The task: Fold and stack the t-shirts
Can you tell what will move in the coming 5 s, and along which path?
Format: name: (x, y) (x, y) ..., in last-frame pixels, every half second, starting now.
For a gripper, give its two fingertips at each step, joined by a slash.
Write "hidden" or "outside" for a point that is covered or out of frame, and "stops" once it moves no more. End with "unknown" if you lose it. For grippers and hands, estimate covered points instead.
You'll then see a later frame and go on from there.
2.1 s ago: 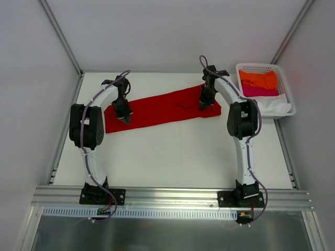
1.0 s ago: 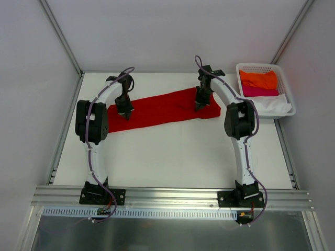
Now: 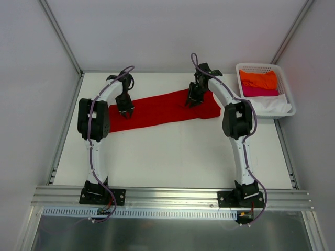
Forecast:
robot's left gripper: (127, 118)/(130, 117) (126, 119)/(128, 118) (126, 122)/(128, 122) (126, 123)/(128, 123) (126, 124)/(127, 124) (127, 124)/(128, 124) (128, 116)/(129, 116) (128, 120)/(129, 120) (129, 123)/(129, 122) stops
robot's right gripper: (186, 106)/(189, 107) (187, 108)/(187, 108) (184, 101)/(184, 101) (180, 95)/(187, 97) (190, 88)/(190, 88) (198, 100)/(198, 100) (196, 105)/(196, 105) (195, 106)/(195, 106) (194, 103)/(194, 103) (195, 102)/(195, 102) (193, 100)/(193, 100)

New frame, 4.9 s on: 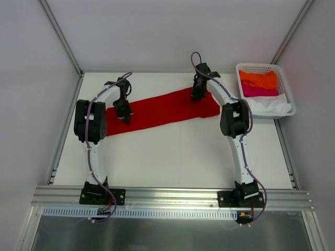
robot's right gripper: (193, 101)/(193, 101) (193, 95)/(193, 95) (193, 90)/(194, 90) (203, 85)/(208, 86) (203, 93)/(206, 94) (202, 96)/(206, 97) (201, 93)/(205, 94) (201, 96)/(203, 96) (200, 93)/(200, 93) (198, 89)/(198, 89) (194, 85)/(194, 85)

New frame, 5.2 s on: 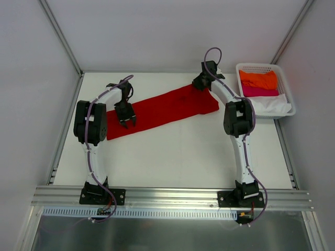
red t-shirt: (163, 109) (163, 109) (163, 109) (163, 109) (163, 109) (163, 109) (162, 110) (161, 114) (158, 122) stops
robot's left gripper: (128, 128)/(134, 126) (129, 127)/(134, 125) (130, 108)/(131, 108) (128, 124)/(129, 124) (128, 126)/(128, 126) (130, 124)/(130, 124) (131, 127)/(131, 127) (133, 134)/(134, 134) (137, 146)/(137, 146) (153, 151)/(153, 151) (157, 111)/(158, 110)
robot's right gripper: (193, 84)/(194, 85) (193, 86)/(198, 91) (204, 65)/(205, 66) (197, 107)/(197, 107) (199, 107)/(199, 107) (202, 105)/(202, 105) (203, 107)/(203, 107) (201, 106)/(201, 106) (198, 107)/(198, 107) (197, 106)/(197, 106) (198, 103)/(198, 103)

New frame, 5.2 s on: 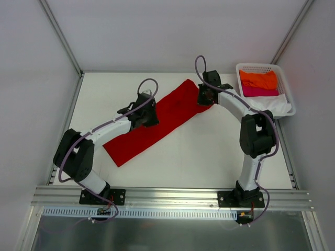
red t-shirt: (158, 122) (158, 122) (158, 122) (160, 121) (163, 120) (169, 123) (177, 132) (181, 136) stops
robot's left gripper: (158, 122)/(158, 121) (145, 117)/(145, 117) (126, 133)/(127, 133) (125, 145)/(125, 145) (129, 145)/(130, 145) (150, 153)/(150, 153) (172, 167)/(172, 167) (178, 176)/(179, 176) (180, 142)/(181, 142) (154, 155)/(155, 155) (153, 161)/(153, 161)
robot's right gripper: (198, 104)/(198, 104) (193, 106)/(193, 106) (196, 100)/(196, 100) (197, 106)/(197, 106) (197, 103)/(197, 103) (196, 101)/(196, 101) (197, 97)/(197, 97) (196, 95)/(197, 96) (201, 69)/(208, 69) (208, 127)/(215, 128) (201, 140)/(208, 141)

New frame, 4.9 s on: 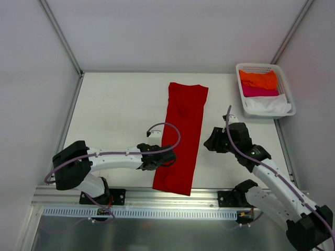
robot's left gripper: (153, 160)/(154, 160) (148, 163)/(149, 163) (148, 164)/(148, 164) (147, 164)/(148, 164) (148, 164)/(149, 164) (148, 165)/(148, 165) (147, 171)/(147, 171) (147, 183)/(152, 183) (144, 186)/(156, 186) (149, 192)/(160, 193) (137, 188)/(147, 187)
robot's right gripper: (204, 144)/(211, 144) (188, 116)/(194, 116) (178, 108)/(183, 109) (180, 106)/(181, 106) (166, 119)/(176, 117) (168, 118)/(181, 116) (178, 158)/(191, 153) (183, 184)/(198, 178) (187, 191)/(204, 187) (189, 189)/(205, 186) (186, 189)/(201, 187)

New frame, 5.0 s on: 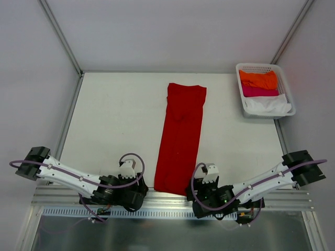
red t-shirt: (181, 139) (181, 139) (181, 139) (181, 139) (181, 139) (181, 139) (181, 139) (181, 139) (181, 139) (183, 147) (184, 145)
robot's left gripper: (137, 188)/(147, 187) (140, 183)/(150, 183) (148, 184)/(157, 184) (155, 183)/(162, 182) (153, 185)/(161, 184) (152, 185)/(161, 185) (151, 185)/(161, 185) (154, 185)/(160, 185) (157, 186)/(158, 186) (165, 198)/(165, 198) (161, 196)/(161, 196)
robot's right gripper: (186, 189)/(201, 187) (179, 188)/(194, 187) (177, 188)/(191, 187) (176, 188)/(191, 187) (176, 188)/(190, 187) (176, 188)/(190, 187) (175, 188)/(190, 187) (177, 188)/(189, 187) (186, 188)/(186, 188) (190, 198)/(190, 198) (196, 196)/(196, 196)

